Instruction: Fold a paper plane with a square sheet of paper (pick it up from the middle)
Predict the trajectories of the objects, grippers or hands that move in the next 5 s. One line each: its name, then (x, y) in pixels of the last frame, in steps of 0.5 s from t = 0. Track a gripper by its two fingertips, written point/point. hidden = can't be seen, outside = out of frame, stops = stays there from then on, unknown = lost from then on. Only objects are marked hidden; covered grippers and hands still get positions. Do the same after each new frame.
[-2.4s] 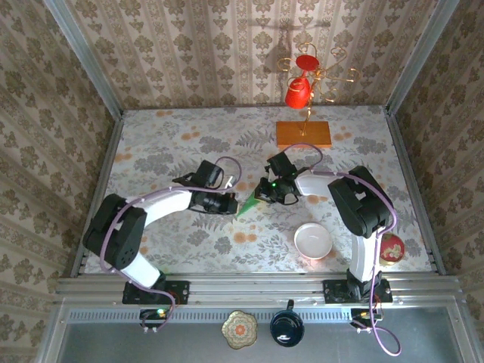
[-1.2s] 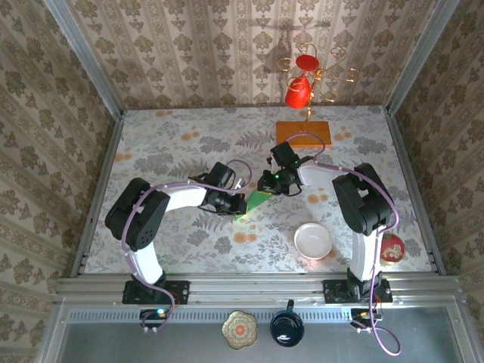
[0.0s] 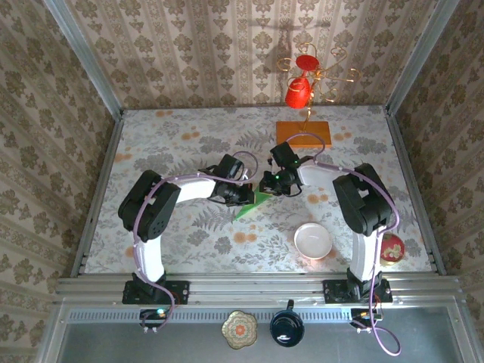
green folded paper plane: (258, 196) (258, 196) (258, 196) (257, 196) (256, 197) (256, 197) (256, 197) (255, 197) (255, 197) (253, 196) (241, 193)
robot's left gripper: (253, 202)/(253, 202) (252, 202)/(253, 202) (252, 202)/(252, 202) (251, 202)/(251, 202) (221, 181)/(235, 177) (183, 197)/(206, 191) (184, 200)/(206, 194) (184, 201)/(207, 194) (184, 201)/(207, 194) (185, 201)/(207, 195) (181, 202)/(203, 193)
robot's right gripper: (263, 190)/(266, 191) (260, 195)/(261, 195) (267, 193)/(267, 193) (288, 179)/(289, 180) (284, 180)/(294, 185) (251, 192)/(267, 197) (254, 192)/(269, 199) (259, 196)/(270, 202) (261, 197)/(269, 201) (264, 198)/(265, 198) (250, 182)/(251, 182)

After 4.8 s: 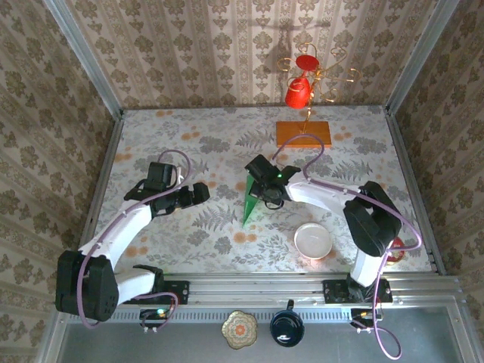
green folded paper plane: (251, 195) (226, 190) (230, 199) (235, 199) (236, 198) (237, 198) stops
robot's left gripper: (184, 201)/(206, 194) (183, 199)/(203, 188) (194, 204)/(212, 194) (213, 204)/(223, 199) (222, 194)/(226, 193) (223, 191)/(223, 191) (219, 191)/(220, 191) (216, 196)/(219, 194) (224, 195)/(231, 193) (230, 201)/(238, 199) (230, 202)/(240, 200)
robot's right gripper: (262, 191)/(263, 192) (238, 184)/(238, 184) (242, 192)/(242, 192) (246, 194)/(246, 194) (247, 193)/(247, 194) (253, 193)/(253, 193) stops

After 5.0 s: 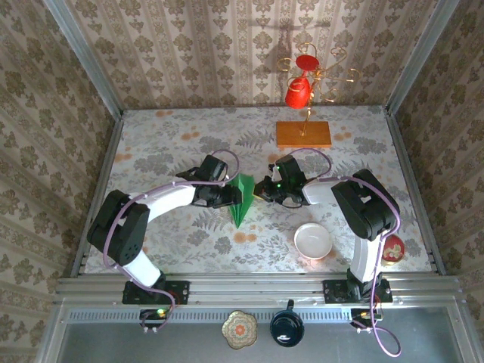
green folded paper plane: (240, 197) (240, 197) (240, 197) (239, 195) (237, 191) (235, 188) (231, 167) (231, 167) (231, 166) (230, 162) (229, 160)
robot's left gripper: (230, 202)/(240, 200) (233, 205)/(243, 203) (235, 208)/(246, 206) (236, 206)/(247, 205) (235, 208)/(243, 209) (234, 200)/(236, 200) (228, 175)/(229, 175) (224, 178)/(230, 178) (223, 176)/(231, 177) (223, 171)/(233, 171) (219, 160)/(233, 159)
robot's right gripper: (254, 192)/(254, 192) (254, 192)/(254, 192) (254, 192)/(254, 192) (254, 192)/(254, 192) (254, 192)/(254, 192) (262, 177)/(273, 183) (282, 183)/(298, 189) (284, 183)/(300, 189) (284, 183)/(300, 189) (285, 183)/(300, 190) (288, 180)/(304, 187)

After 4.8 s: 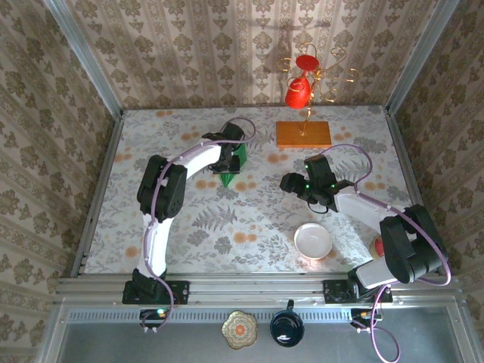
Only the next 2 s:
robot's left gripper: (222, 170)/(233, 170) (192, 153)/(213, 150) (126, 185)/(152, 172) (129, 182)/(156, 174) (145, 176)/(171, 174)
robot's right gripper: (285, 183)/(301, 190) (305, 167)/(324, 174) (350, 165)/(379, 176) (348, 176)/(376, 184) (333, 170)/(360, 173)

